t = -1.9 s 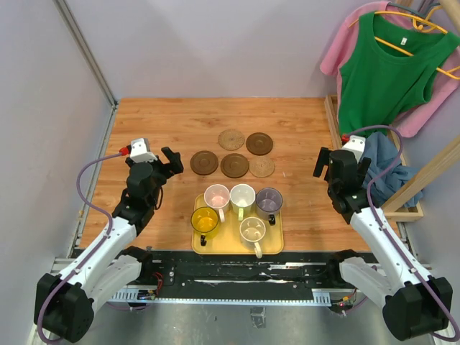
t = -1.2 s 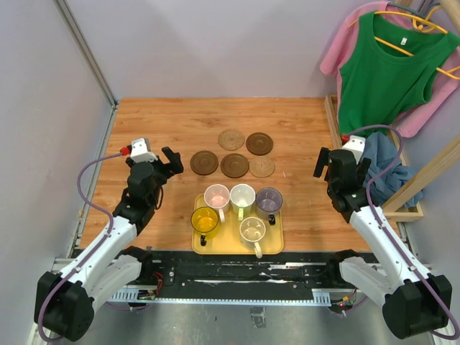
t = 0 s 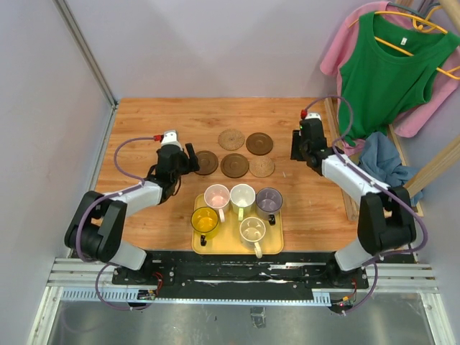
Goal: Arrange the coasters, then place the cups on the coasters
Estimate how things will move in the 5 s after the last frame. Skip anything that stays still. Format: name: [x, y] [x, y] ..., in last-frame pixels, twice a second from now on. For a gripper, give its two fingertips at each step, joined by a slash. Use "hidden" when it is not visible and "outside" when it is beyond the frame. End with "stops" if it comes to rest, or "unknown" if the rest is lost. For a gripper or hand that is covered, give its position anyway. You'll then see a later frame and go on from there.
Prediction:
light woven coaster: [231, 139] [231, 139] [231, 139] [231, 139] [229, 138] [201, 136] [183, 139] [180, 140] [178, 142] hidden hidden
light woven coaster: [262, 167] [262, 167] [262, 167] [262, 167] [263, 167] [290, 163] [299, 146] [298, 145] [298, 146] hidden hidden
robot's left gripper: [178, 161]/[197, 157] [197, 151]/[198, 151] [227, 129]/[227, 129] [234, 141]/[234, 141] [228, 139]/[228, 139] [201, 138]/[201, 138] [182, 141]/[182, 141] [178, 143]/[179, 143] [178, 139]/[178, 139] [194, 145]/[194, 145] [204, 157]/[204, 157]
robot's right gripper: [293, 152]/[302, 152] [270, 148]/[272, 148] [260, 158]/[261, 158] [261, 167]/[261, 167] [265, 170]/[265, 170] [291, 166]/[291, 166] [298, 147]/[298, 147] [295, 145]/[296, 145] [297, 145]/[299, 145] [279, 137]/[280, 137] [240, 150]/[240, 150]

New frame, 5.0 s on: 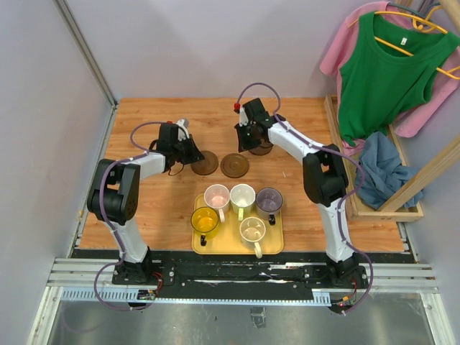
dark brown coaster: [204, 162] [204, 162] [205, 149] [208, 142] stops
dark brown coaster: [234, 165] [234, 165] [231, 157] [233, 150] [239, 144] [241, 142] [240, 143] [238, 144] stops
robot's left gripper: [204, 157]/[204, 157] [206, 162]/[206, 162] [208, 147]/[208, 147] [211, 140]/[211, 140] [211, 140]/[211, 140] [211, 141]/[212, 141] [211, 143]/[211, 143] [212, 143]/[212, 143] [211, 144]/[211, 144] [209, 144]/[209, 144] [207, 146]/[207, 146]
robot's right gripper: [239, 151]/[240, 151] [231, 163]/[232, 163] [227, 155]/[228, 155] [234, 147]/[234, 147] [243, 141]/[244, 141] [241, 142]/[242, 142] [237, 144]/[238, 144] [233, 146]/[234, 145] [233, 145]/[234, 145] [235, 144]/[236, 143] [237, 143]/[237, 143]

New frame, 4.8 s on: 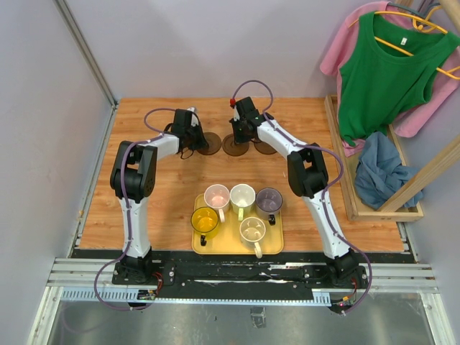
robot's left gripper: [207, 146]/[208, 146] [207, 146]/[207, 146] [208, 135]/[208, 135] [206, 136]/[206, 136] [202, 143]/[202, 143] [201, 144]/[201, 144] [198, 144]/[199, 144] [198, 144]/[198, 144] [196, 142]/[197, 142] [194, 142]/[195, 142] [192, 146]/[193, 146]
robot's right gripper: [236, 143]/[237, 143] [237, 144]/[238, 143] [239, 139]/[240, 139] [263, 139]/[263, 139] [291, 145]/[292, 145] [299, 149]/[300, 149] [297, 147]/[298, 147] [296, 145]/[297, 145] [298, 138]/[300, 138] [288, 137]/[289, 137] [285, 142]/[286, 142]

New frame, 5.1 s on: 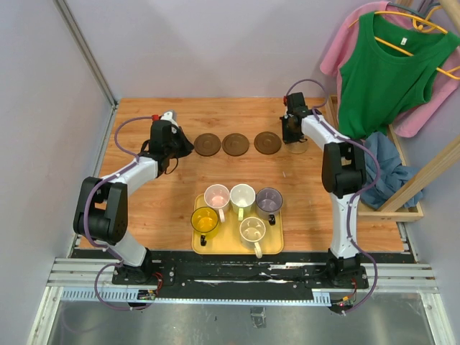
robot's right gripper: [285, 143]/[286, 143] [284, 142]/[285, 142] [281, 143]/[282, 143] [279, 143]/[280, 143] [281, 143]/[282, 143] [275, 139]/[276, 139] [264, 138]/[265, 138] [265, 142]/[266, 142] stops

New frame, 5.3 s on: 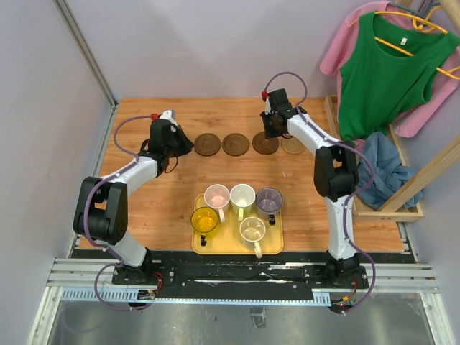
purple cup with black handle: [269, 203] [269, 203] [269, 203] [269, 203] [269, 203] [269, 203] [269, 203] [269, 203] [271, 199] [278, 184] [290, 157]
robot's left gripper: [192, 144]/[193, 144] [182, 139]/[189, 137] [169, 148]/[190, 143] [167, 154]/[188, 149] [169, 164]/[189, 161] [171, 167]/[191, 163] [173, 170]/[192, 167] [174, 170]/[193, 167] [175, 171]/[193, 167] [174, 171]/[193, 167] [174, 167]/[193, 163]
robot's right gripper: [266, 137]/[269, 137] [270, 137]/[291, 135] [281, 151]/[306, 151] [291, 165]/[316, 165] [273, 200]/[298, 196] [265, 214]/[287, 209] [265, 219]/[283, 215] [268, 220]/[278, 218] [272, 218]/[276, 217] [280, 203]/[284, 202] [300, 172]/[304, 172]

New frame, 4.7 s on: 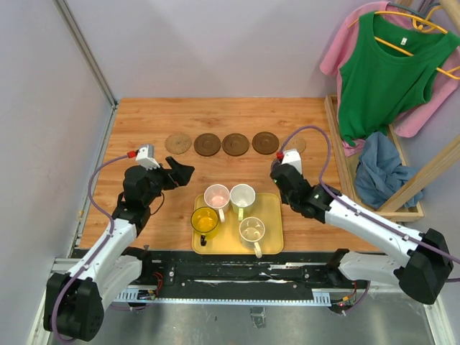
purple cup with black handle: [283, 172] [294, 148] [299, 136] stops
robot's left gripper: [175, 171]/[193, 167] [175, 167]/[193, 162] [176, 166]/[194, 161] [177, 166]/[195, 161] [177, 166]/[195, 161] [177, 167]/[196, 162] [177, 167]/[196, 162] [177, 167]/[196, 162] [176, 165]/[195, 160] [177, 166]/[196, 162] [189, 171]/[208, 170]
robot's right gripper: [287, 189]/[290, 189] [301, 160]/[304, 160] [294, 145]/[297, 145] [296, 150]/[299, 149] [296, 151]/[299, 150] [296, 152]/[299, 151] [294, 152]/[300, 152] [291, 154]/[304, 154] [284, 160]/[309, 160] [267, 203]/[290, 196] [259, 230]/[279, 217]

